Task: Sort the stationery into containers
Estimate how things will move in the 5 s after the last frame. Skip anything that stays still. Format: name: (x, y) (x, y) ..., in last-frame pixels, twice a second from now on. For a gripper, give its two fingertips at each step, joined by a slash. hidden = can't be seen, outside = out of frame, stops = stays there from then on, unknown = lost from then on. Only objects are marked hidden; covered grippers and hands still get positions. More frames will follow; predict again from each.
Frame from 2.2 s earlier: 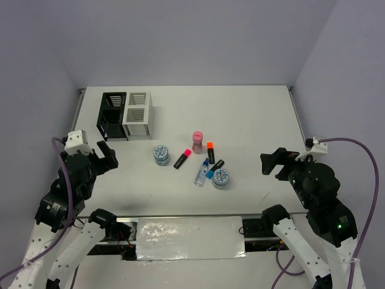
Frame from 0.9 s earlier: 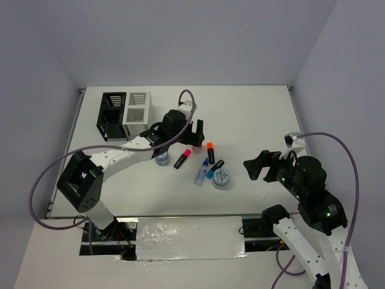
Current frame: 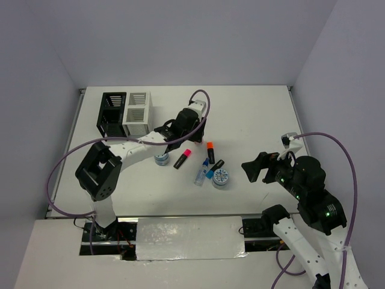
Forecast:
pink-capped clear tube: (198, 136) (172, 121) (143, 108) (113, 95) (114, 102) stops
robot's left gripper: (193, 129)/(203, 132) (132, 71)/(144, 68) (118, 82)/(129, 78) (103, 85)/(113, 80) (102, 90)/(116, 84) (98, 87)/(117, 77) (161, 123)/(181, 125) (177, 145)/(192, 151) (177, 153)/(189, 157) (179, 156)/(188, 160) (182, 154)/(188, 157)
robot's right gripper: (242, 162)/(262, 159) (242, 162)/(261, 159) (240, 163)/(259, 159) (238, 162)/(257, 158) (238, 162)/(257, 158) (237, 162)/(256, 158) (233, 160)/(251, 158) (235, 160)/(254, 159) (234, 161)/(252, 159) stops

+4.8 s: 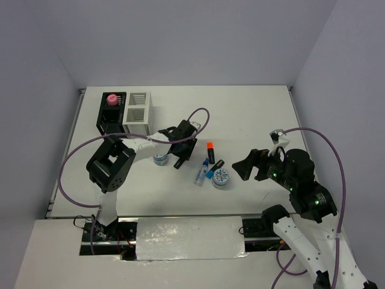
pink highlighter: (182, 159) (182, 159) hidden hidden (136, 84) (138, 95) hidden (143, 105) stops
robot's left gripper: (181, 154)/(189, 157) (182, 152)/(187, 155) (145, 82)/(152, 80) (129, 77)/(136, 75) (131, 82)/(137, 80) (132, 89)/(138, 88) (129, 97)/(144, 92) (125, 81)/(144, 74) (125, 112)/(145, 105) (117, 147)/(138, 147) (118, 152)/(139, 152)
robot's right gripper: (232, 163)/(250, 160) (231, 163)/(248, 159) (231, 162)/(248, 158) (228, 162)/(245, 158) (227, 162)/(243, 157) (226, 162)/(242, 157) (226, 162)/(242, 157) (223, 157)/(240, 154) (216, 139)/(232, 139) (206, 143)/(220, 141) (211, 156)/(222, 155)

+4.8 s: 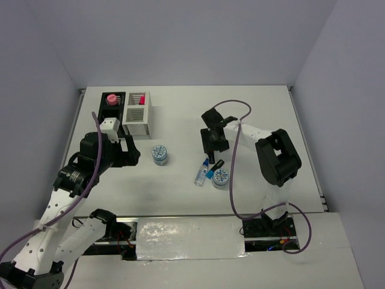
orange highlighter: (211, 153) (216, 152) (209, 151) (201, 150) (195, 144) (190, 135) (165, 107) hidden hidden (138, 105) (138, 105)
robot's left gripper: (118, 153)/(140, 152) (117, 152)/(139, 152) (142, 145)/(158, 144) (174, 129)/(185, 127) (184, 136)/(195, 135) (193, 132)/(196, 132) (155, 93)/(160, 92) (126, 85)/(131, 83) (121, 87)/(135, 81) (116, 83)/(137, 74) (126, 133)/(148, 131)
robot's right gripper: (208, 152)/(221, 151) (214, 156)/(220, 155) (215, 143)/(220, 142) (197, 152)/(202, 150) (194, 151)/(199, 149) (191, 147)/(196, 145) (207, 140)/(226, 137) (213, 147)/(231, 142) (212, 149)/(231, 143) (207, 149)/(226, 149) (215, 149)/(231, 154)

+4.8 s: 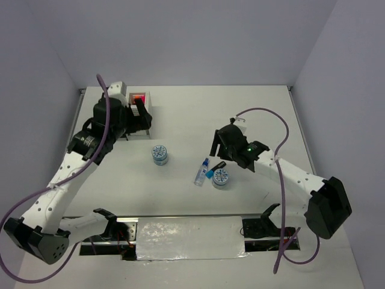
blue highlighter: (216, 169) (216, 169) (217, 168) (219, 164) (216, 153) (206, 150) (202, 151) (202, 151) (202, 151) (202, 151) hidden
robot's left gripper: (128, 120)/(150, 116) (123, 143)/(145, 142) (123, 144)/(145, 143) (125, 148)/(147, 147) (145, 144)/(161, 145) (166, 133)/(179, 132) (142, 137)/(159, 137) (137, 153)/(155, 156) (138, 160)/(155, 165) stops
robot's right gripper: (212, 150)/(229, 153) (215, 154)/(228, 160) (217, 165)/(228, 170) (221, 160)/(225, 163) (229, 138)/(231, 142) (231, 130)/(233, 134) (205, 129)/(221, 142) (199, 139)/(209, 153) (195, 143)/(202, 155) (197, 147)/(201, 155) (194, 146)/(198, 150)

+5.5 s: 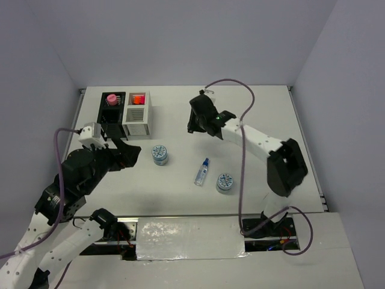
blue highlighter: hidden (181, 134) (174, 144) (164, 139) (146, 102) hidden hidden hidden (139, 104) stops
robot's left gripper: (121, 149)/(141, 146) (154, 136)/(168, 134) (166, 137)/(176, 136) (168, 136)/(171, 136) (140, 87)/(145, 86) (134, 77)/(138, 77) (131, 80)/(135, 79) (122, 86)/(142, 82) (150, 95)/(172, 95) (187, 160)/(205, 169) (196, 174)/(204, 178)
robot's right gripper: (189, 125)/(195, 126) (179, 148)/(183, 144) (171, 155)/(175, 151) (163, 161)/(178, 145) (197, 149)/(216, 142) (208, 157)/(227, 149) (208, 158)/(227, 149) (208, 156)/(226, 147) (216, 153)/(237, 151) (232, 159)/(252, 160) (233, 163)/(254, 163)

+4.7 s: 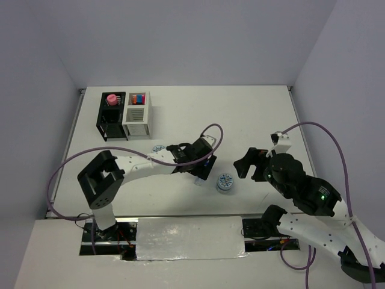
clear bottle with blue cap: (202, 172) (202, 171) (200, 161) (198, 160) (191, 149) (156, 105) (141, 100) (138, 115) (134, 122) stops
robot's left gripper: (190, 166)/(206, 174) (197, 173)/(205, 177) (197, 165)/(204, 169) (197, 167)/(202, 171) (184, 159)/(201, 167) (118, 156)/(142, 152) (95, 160)/(118, 154) (93, 160)/(116, 155) (93, 160)/(117, 155) (157, 157)/(178, 164) (223, 172)/(238, 187)
robot's right gripper: (234, 161)/(254, 162) (232, 164)/(252, 164) (212, 146)/(228, 148) (194, 152)/(208, 152) (186, 155)/(192, 153) (151, 100)/(158, 98) (133, 98)/(139, 96) (126, 110)/(141, 103) (144, 105)/(163, 98) (223, 145)/(244, 148) (297, 140)/(315, 153)

